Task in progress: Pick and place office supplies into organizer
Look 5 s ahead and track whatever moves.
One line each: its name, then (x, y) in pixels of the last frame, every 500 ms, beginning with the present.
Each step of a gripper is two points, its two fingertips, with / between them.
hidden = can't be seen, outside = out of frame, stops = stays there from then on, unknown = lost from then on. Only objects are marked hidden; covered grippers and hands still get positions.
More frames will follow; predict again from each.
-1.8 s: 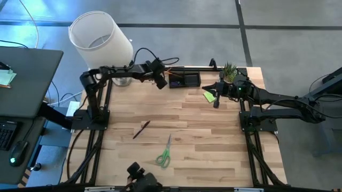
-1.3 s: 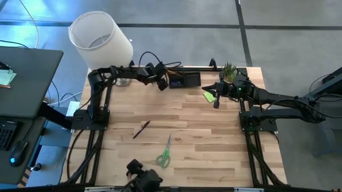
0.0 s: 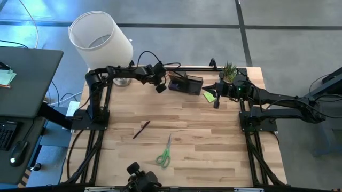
orange pencil: (164, 79) (162, 82) (162, 82) (162, 82) (162, 82) (164, 85) (171, 91) (177, 97) (178, 100) (179, 101) (180, 103)
robot's left gripper: (158, 79)/(158, 80) (155, 81)/(155, 81) (157, 84)/(157, 85) (153, 85)/(156, 89) (154, 89)/(154, 89) (146, 91)/(147, 91) (154, 91)/(154, 91) (169, 89)/(169, 89) (179, 93)/(179, 93) (171, 92)/(171, 92) (176, 90)/(176, 90)
robot's right gripper: (202, 88)/(202, 88) (202, 88)/(202, 88) (202, 88)/(202, 88) (203, 89)/(203, 89) (203, 89)/(203, 89) (203, 89)/(203, 89) (197, 97)/(197, 96) (193, 98)/(192, 94) (186, 99)/(187, 93) (186, 101)/(187, 96) (183, 107)/(182, 103)

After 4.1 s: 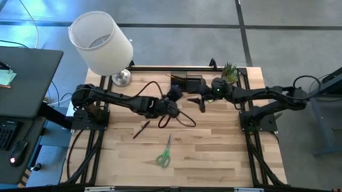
orange pencil: (178, 100) (179, 102) (180, 103) (181, 105) (173, 101) (166, 98) (157, 102) (151, 105) (150, 106) (152, 100) (154, 92)
robot's left gripper: (177, 93)/(177, 93) (173, 92)/(173, 92) (175, 92)/(175, 92) (170, 80)/(170, 80) (159, 79)/(159, 79) (149, 83)/(149, 83) (149, 82)/(149, 82) (145, 81)/(145, 81) (141, 82)/(141, 82) stops
robot's right gripper: (187, 99)/(188, 93) (185, 103)/(186, 98) (182, 106)/(181, 102) (182, 107)/(181, 105) (182, 105)/(182, 105) (174, 73)/(174, 73) (173, 81)/(173, 80) (153, 106)/(155, 101) (150, 106)/(152, 102) (156, 106)/(157, 104) (160, 99)/(160, 99)

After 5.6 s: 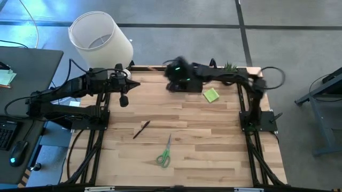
orange pencil: (159, 73) (175, 65) (174, 67) (174, 74) stops
robot's right gripper: (165, 76)/(165, 76) (177, 68)/(178, 68) (176, 70)/(176, 70) (177, 71)/(177, 69) (177, 73)/(178, 71) (174, 78)/(175, 73) (170, 80)/(174, 71) (168, 75)/(173, 66) (170, 69)/(177, 62) (169, 69)/(176, 62) (168, 71)/(174, 63)

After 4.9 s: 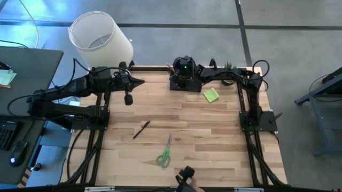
robot's left gripper: (145, 82)/(145, 82) (145, 81)/(145, 81) (145, 82)/(145, 82) (145, 82)/(145, 82) (145, 82)/(145, 82) (145, 82)/(145, 82) (144, 82)/(144, 82) (144, 83)/(144, 83) (147, 84)/(147, 84) (159, 90)/(159, 90) (146, 109)/(146, 109)
robot's right gripper: (168, 70)/(174, 62) (169, 70)/(174, 63) (168, 69)/(171, 64) (168, 68)/(169, 67) (167, 65)/(168, 64) (169, 70)/(170, 69) (174, 70)/(175, 68) (195, 91)/(195, 89) (186, 99)/(187, 97) (196, 102)/(196, 101) (199, 109)/(199, 108)

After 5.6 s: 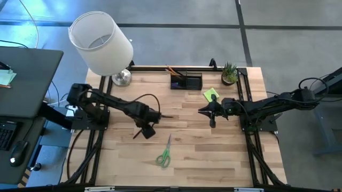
black pen: (142, 130) (142, 130) (142, 129) (143, 131) (154, 125) (164, 112) (172, 90) (180, 68) (180, 71) stops
robot's left gripper: (142, 125)/(145, 129) (143, 123)/(145, 127) (146, 125)/(146, 126) (147, 127)/(148, 129) (149, 127)/(149, 127) (177, 105)/(177, 105) (192, 71)/(192, 71) (186, 64)/(186, 64) (185, 66)/(185, 66) (183, 63)/(185, 66) (184, 56)/(187, 61)

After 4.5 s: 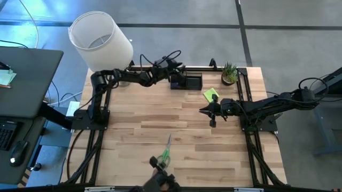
robot's left gripper: (183, 63)/(185, 66) (184, 56)/(187, 61) (187, 69)/(190, 75) (178, 86)/(180, 92) (163, 121)/(163, 125) (166, 119)/(166, 122) (156, 143)/(155, 146) (158, 155)/(157, 157) (159, 154)/(159, 158) (159, 153)/(159, 157) (160, 148)/(160, 148)
robot's right gripper: (199, 111)/(199, 110) (200, 111)/(200, 110) (201, 108)/(201, 107) (200, 108)/(201, 107) (198, 109)/(198, 108) (196, 113)/(196, 111) (189, 114)/(189, 112) (187, 116)/(188, 114) (190, 117)/(190, 115) stops

